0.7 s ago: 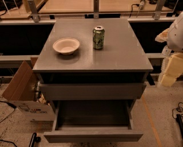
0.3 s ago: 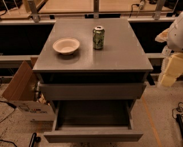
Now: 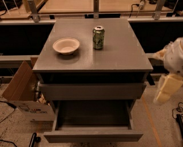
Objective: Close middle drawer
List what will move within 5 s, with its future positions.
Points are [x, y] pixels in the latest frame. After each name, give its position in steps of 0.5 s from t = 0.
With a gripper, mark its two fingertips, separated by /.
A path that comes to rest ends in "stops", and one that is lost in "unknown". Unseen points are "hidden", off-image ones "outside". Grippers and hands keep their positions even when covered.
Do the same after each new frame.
robot gripper: [154, 56]/[159, 102] [151, 70]/[156, 113] [145, 87]/[148, 119] [137, 105]/[139, 122] [128, 123]/[129, 125] [119, 130]/[120, 132] [114, 132]/[114, 134] [111, 134]/[111, 136] [105, 141]/[105, 143] [100, 146]/[100, 146] [98, 142]/[98, 143]

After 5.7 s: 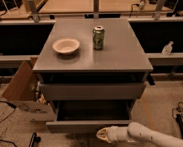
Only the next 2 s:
grey middle drawer: [93, 115] [93, 113] [93, 108] [93, 105] [93, 104]
robot gripper: [97, 134]/[97, 136] [94, 130]/[94, 132] [90, 122]/[90, 124] [87, 117]/[87, 119] [86, 116]/[86, 118]

